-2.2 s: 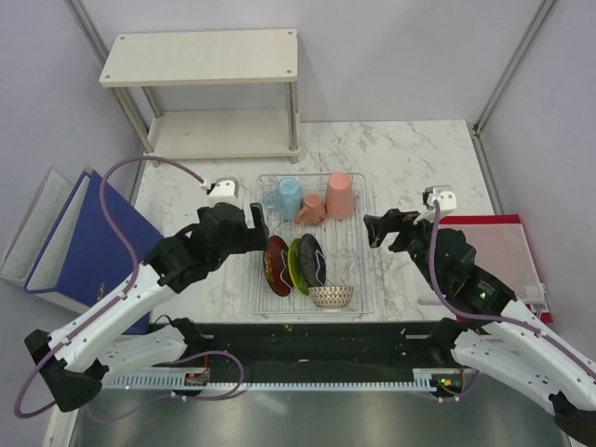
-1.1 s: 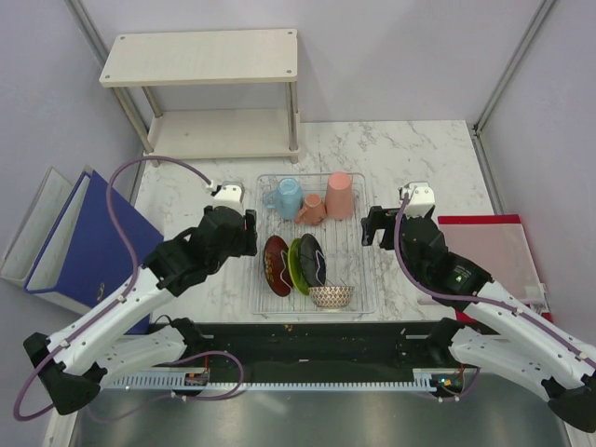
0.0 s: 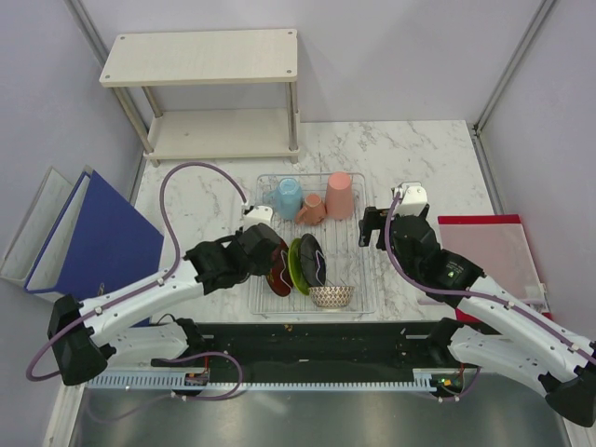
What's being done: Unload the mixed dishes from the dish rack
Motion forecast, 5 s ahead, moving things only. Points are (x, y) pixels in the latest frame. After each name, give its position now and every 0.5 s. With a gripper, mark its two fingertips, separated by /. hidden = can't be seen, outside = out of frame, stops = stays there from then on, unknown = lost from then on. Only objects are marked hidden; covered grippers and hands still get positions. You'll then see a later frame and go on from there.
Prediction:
red floral plate: (277, 266) (277, 266) (275, 266) (268, 263) (272, 249) (281, 236) (300, 233) (305, 234) (305, 236) (353, 157) (413, 135)
robot's left gripper: (257, 257)/(268, 259) (263, 259)/(267, 260) (262, 257)/(265, 257) (255, 248)/(257, 248) (253, 236)/(254, 236) (255, 219)/(256, 219) (277, 219)/(278, 219) (281, 220)/(282, 220) (275, 217)/(282, 219) (233, 203)/(265, 200) (229, 213)/(260, 210)
robot's right gripper: (360, 222)/(395, 219) (360, 222)/(395, 219) (360, 222)/(394, 219) (360, 222)/(394, 219) (360, 222)/(394, 219) (347, 214)/(379, 212) (323, 216)/(347, 210) (316, 230)/(329, 225) (326, 227)/(326, 227) (361, 178)/(361, 178) (441, 135)/(441, 135)

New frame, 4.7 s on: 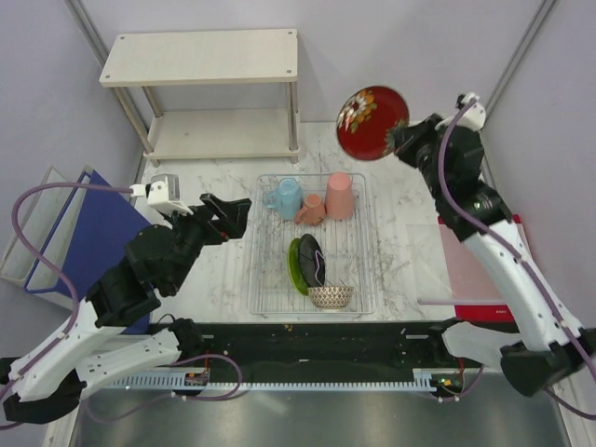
red floral plate: (372, 123) (431, 140) (431, 150) stops
robot's left gripper: (219, 204)/(250, 199) (232, 215)/(265, 213) (247, 223)/(279, 224) (251, 224)/(284, 226) (245, 224)/(277, 225) (249, 231)/(281, 234) (265, 245)/(281, 247) (274, 252)/(288, 255) (273, 245)/(289, 247) (274, 249)/(290, 251) (289, 257)/(291, 257)
robot's right gripper: (397, 131)/(397, 131) (449, 150)/(449, 150) (449, 163)/(449, 163) (441, 156)/(444, 164) (439, 157)/(445, 175) (370, 166)/(389, 176) (379, 201)/(408, 211) (378, 208)/(408, 217) (376, 215)/(405, 224) stops

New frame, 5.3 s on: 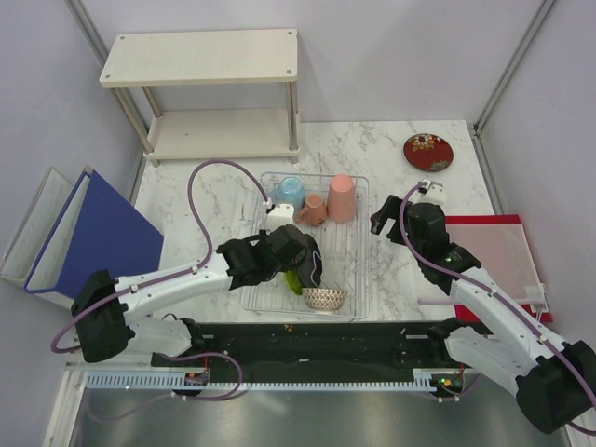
lime green plate: (295, 266) (286, 264) (292, 225) (301, 220) (320, 224) (326, 226) (330, 228) (348, 201) (368, 173) (399, 144) (421, 133)
robot's left gripper: (287, 254)/(287, 254) (278, 250)/(278, 250) (270, 212)/(270, 212) (276, 213)/(276, 213) (295, 212)/(295, 212) (302, 209)/(302, 209) (307, 213)/(307, 213) (313, 215)/(313, 215) (262, 203)/(295, 206) (229, 215)/(262, 215) (238, 222)/(272, 224)
robot's right gripper: (373, 217)/(402, 225) (373, 217)/(402, 225) (373, 216)/(402, 223) (360, 214)/(386, 218) (350, 210)/(368, 207) (366, 211)/(381, 204) (345, 222)/(356, 216) (346, 224)/(348, 223) (367, 200)/(368, 200) (435, 127)/(435, 128) (433, 149)/(434, 151)

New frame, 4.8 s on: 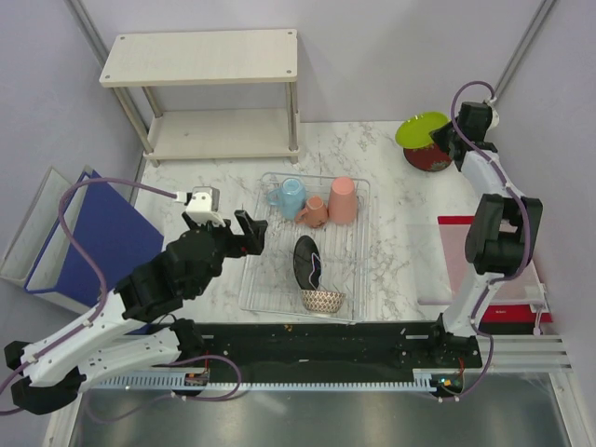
lime green plate: (422, 129) (420, 137) (423, 141) (427, 144) (427, 151) stops
black plate: (307, 264) (307, 264) (307, 264) (307, 264) (307, 264) (307, 264) (307, 264) (307, 264) (307, 264) (299, 264) (298, 250)
patterned bowl: (322, 301) (322, 301) (322, 301) (322, 301) (322, 301) (322, 301) (322, 301) (322, 301) (322, 301) (310, 303) (312, 305)
robot's left gripper: (233, 220)/(266, 221) (240, 222)/(274, 224) (242, 221)/(276, 223) (245, 221)/(278, 223) (245, 223)/(278, 226) (246, 225)/(279, 228) (259, 223)/(291, 229) (278, 240)/(301, 248) (292, 255)/(299, 258) (290, 252)/(290, 252) (284, 236)/(284, 236)
robot's right gripper: (435, 135)/(436, 136) (430, 145)/(431, 146) (436, 145)/(437, 146) (433, 145)/(440, 158) (437, 152)/(447, 167) (439, 171)/(450, 187) (382, 152)/(398, 164) (380, 198)/(399, 207) (380, 211)/(399, 218) stops

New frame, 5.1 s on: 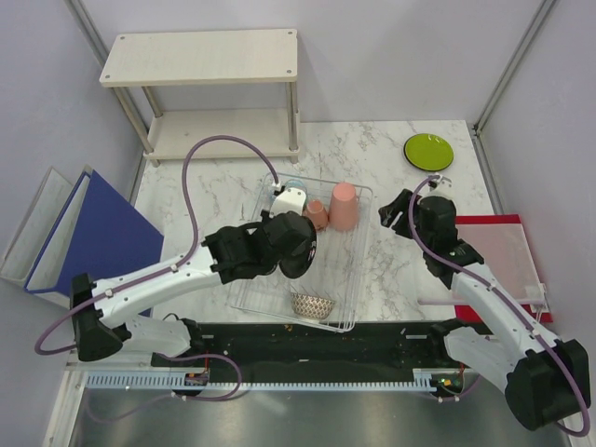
black plate: (298, 248) (313, 223) (325, 216) (336, 216) (340, 217) (347, 194) (402, 151) (428, 137) (426, 142) (428, 143) (429, 146)
robot's left gripper: (284, 234)/(284, 234) (292, 212)/(292, 212) (303, 204)/(303, 204) (317, 205)/(317, 205) (320, 203)/(320, 203) (274, 185)/(301, 184) (234, 203)/(261, 201) (238, 216)/(266, 214) (244, 219)/(274, 217) stops
robot's right gripper: (381, 210)/(400, 217) (372, 202)/(389, 207) (365, 196)/(378, 198) (353, 198)/(359, 196) (351, 211)/(352, 211) (358, 199)/(359, 200) (427, 136)/(428, 138) (440, 148)/(441, 149) (437, 147)/(438, 148) (439, 149)/(440, 150) (438, 147)/(443, 154)

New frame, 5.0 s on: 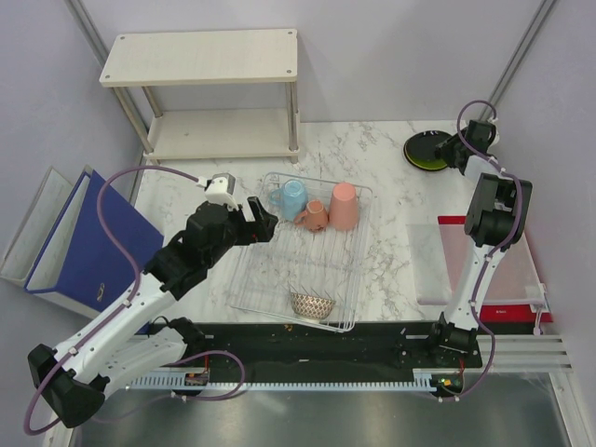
patterned bowl: (312, 305) (312, 305) (312, 305) (312, 305) (312, 305) (312, 305) (312, 305) (314, 307) (322, 303) (323, 300) (324, 298)
robot's left gripper: (246, 219)/(275, 218) (247, 220)/(276, 219) (249, 221)/(278, 220) (249, 221)/(278, 221) (232, 215)/(264, 214) (219, 225)/(251, 222) (220, 231)/(252, 227) (235, 235)/(254, 233) (252, 238)/(252, 238) stops
robot's right gripper: (438, 147)/(443, 155) (438, 152)/(445, 163) (442, 158)/(451, 169) (441, 157)/(448, 169) (392, 158)/(403, 167) (393, 215)/(406, 221) (369, 231)/(382, 234) (356, 242)/(363, 243) (362, 235)/(362, 235) stops

